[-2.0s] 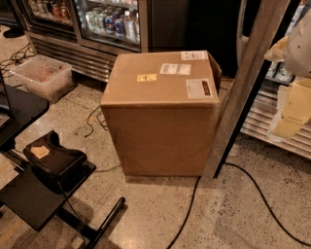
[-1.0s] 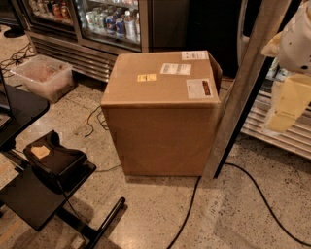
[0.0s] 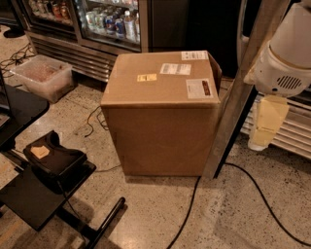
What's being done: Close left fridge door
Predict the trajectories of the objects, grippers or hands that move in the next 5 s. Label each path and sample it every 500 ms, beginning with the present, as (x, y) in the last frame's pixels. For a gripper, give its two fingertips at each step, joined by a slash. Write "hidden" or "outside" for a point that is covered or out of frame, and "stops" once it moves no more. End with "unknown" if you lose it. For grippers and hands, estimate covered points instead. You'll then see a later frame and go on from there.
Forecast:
robot gripper: (257, 147)/(246, 80) (243, 143)/(231, 75) (230, 139)/(216, 70) (215, 124)/(201, 57) (194, 90)/(188, 30) (184, 83)/(182, 22) (183, 89)/(182, 30) (181, 100)/(181, 42) (177, 103)/(173, 45) (173, 105)/(167, 48) (175, 102)/(168, 47)

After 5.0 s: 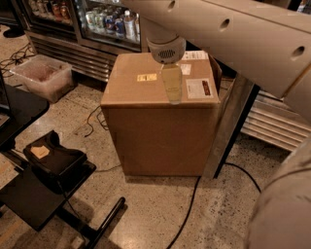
steel-framed glass fridge door: (250, 74) (250, 74) (254, 80) (260, 89) (248, 88) (225, 82) (198, 59) (206, 64) (208, 66) stops
robot gripper: (175, 102)/(168, 47) (179, 98)/(171, 44) (182, 96)/(175, 42) (184, 94)/(179, 40) (185, 93)/(180, 39) (185, 92)/(180, 39) (185, 92)/(180, 39) (186, 93)/(180, 39) (185, 89)/(181, 47) (185, 83)/(182, 58) (185, 76)/(183, 69)

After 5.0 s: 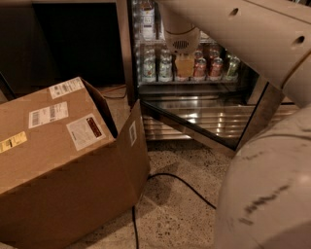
steel-framed glass fridge door: (208, 66) (206, 73) (182, 71) (162, 69) (163, 74) (159, 76) (152, 76) (145, 77) (138, 79) stops
robot gripper: (185, 76)/(183, 69) (184, 76)/(183, 72) (183, 77)/(182, 73) (183, 77)/(182, 73) (183, 77)/(182, 73) (183, 77)/(182, 73) (183, 77)/(182, 73) (183, 77)/(182, 73) (183, 77)/(182, 73) (181, 89)/(180, 85) (177, 110)/(176, 106)

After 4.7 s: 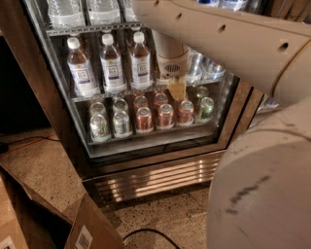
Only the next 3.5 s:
robot gripper: (178, 99)/(177, 95) (176, 116)/(175, 112) (175, 120)/(174, 116) (173, 125)/(173, 121) (172, 150)/(172, 146) (172, 176)/(172, 173) (172, 183)/(172, 179) (173, 183)/(173, 179)

